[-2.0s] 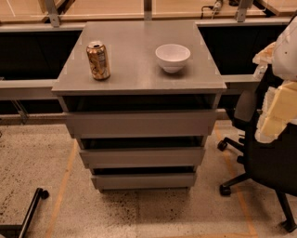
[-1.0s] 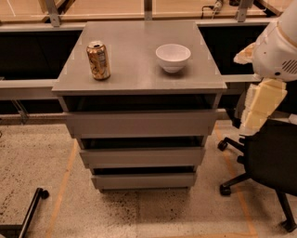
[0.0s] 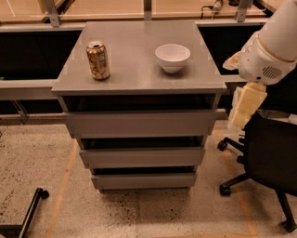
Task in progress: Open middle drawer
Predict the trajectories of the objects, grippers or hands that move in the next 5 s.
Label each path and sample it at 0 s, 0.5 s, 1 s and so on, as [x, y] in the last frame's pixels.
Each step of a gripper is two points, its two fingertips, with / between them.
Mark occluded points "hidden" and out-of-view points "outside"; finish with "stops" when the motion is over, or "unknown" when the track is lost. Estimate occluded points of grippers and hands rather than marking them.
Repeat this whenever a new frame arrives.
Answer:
robot gripper: [233, 128]/[224, 66] [223, 140]/[218, 82] [213, 152]/[212, 99] [206, 160]/[207, 111] [203, 163]/[205, 115] [193, 167]/[195, 126] [190, 171]/[193, 131] [184, 171]/[188, 133] [179, 171]/[185, 136] [175, 172]/[182, 141] [172, 173]/[179, 145]

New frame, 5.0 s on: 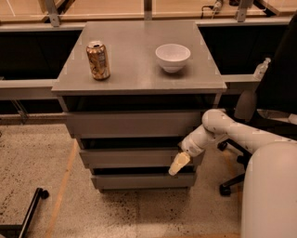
grey drawer: [142, 154] [142, 154] [142, 155] [142, 157] [142, 163] [142, 162] [142, 162] [142, 161] [142, 162] [142, 167] [142, 171]
robot gripper: [172, 173]/[179, 145] [171, 173]/[179, 145] [170, 174]/[180, 147] [170, 173]/[177, 155] [171, 171]/[173, 164] [171, 170]/[172, 163] [169, 170]/[170, 163] [169, 178]/[175, 158] [169, 182]/[177, 161] [169, 186]/[175, 168] [170, 190]/[174, 171]

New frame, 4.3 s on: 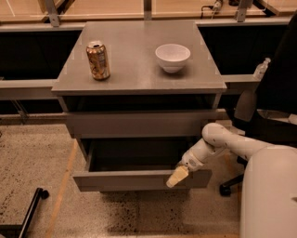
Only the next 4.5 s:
grey drawer: [142, 165] [142, 170] [142, 174] [142, 178] [142, 178] [142, 178] [142, 178] [142, 182] [142, 186] [143, 187]
robot gripper: [169, 185]/[175, 166] [170, 189]/[174, 170] [170, 192]/[173, 174] [171, 195]/[173, 176] [171, 197]/[173, 177] [173, 204]/[179, 177] [174, 211]/[181, 182] [178, 221]/[186, 191] [179, 225]/[187, 194] [176, 227]/[186, 183]

